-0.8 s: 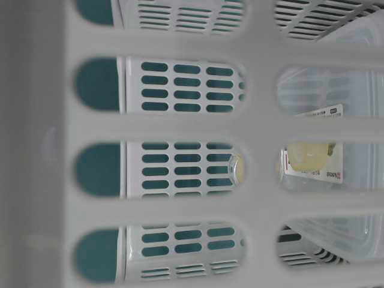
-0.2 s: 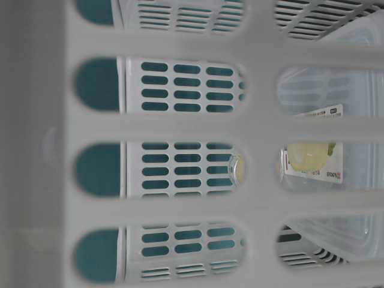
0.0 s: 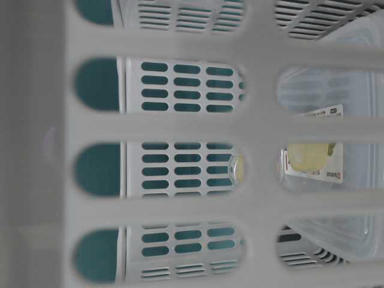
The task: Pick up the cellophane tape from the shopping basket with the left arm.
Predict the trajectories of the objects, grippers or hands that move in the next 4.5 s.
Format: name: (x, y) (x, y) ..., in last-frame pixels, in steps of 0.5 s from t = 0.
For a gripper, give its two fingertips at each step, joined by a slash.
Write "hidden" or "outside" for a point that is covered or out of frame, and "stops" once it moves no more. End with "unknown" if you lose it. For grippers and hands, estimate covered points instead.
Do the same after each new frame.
yellowish cellophane tape roll: (308, 151) (308, 151) (308, 151) (308, 151) (309, 151) (211, 137) hidden hidden hidden hidden
black and white robot gripper: outside (141, 193)/(136, 189) (211, 165)/(193, 152) (297, 151)/(270, 138) (336, 146)/(317, 138) (229, 140)/(221, 133) outside outside outside outside

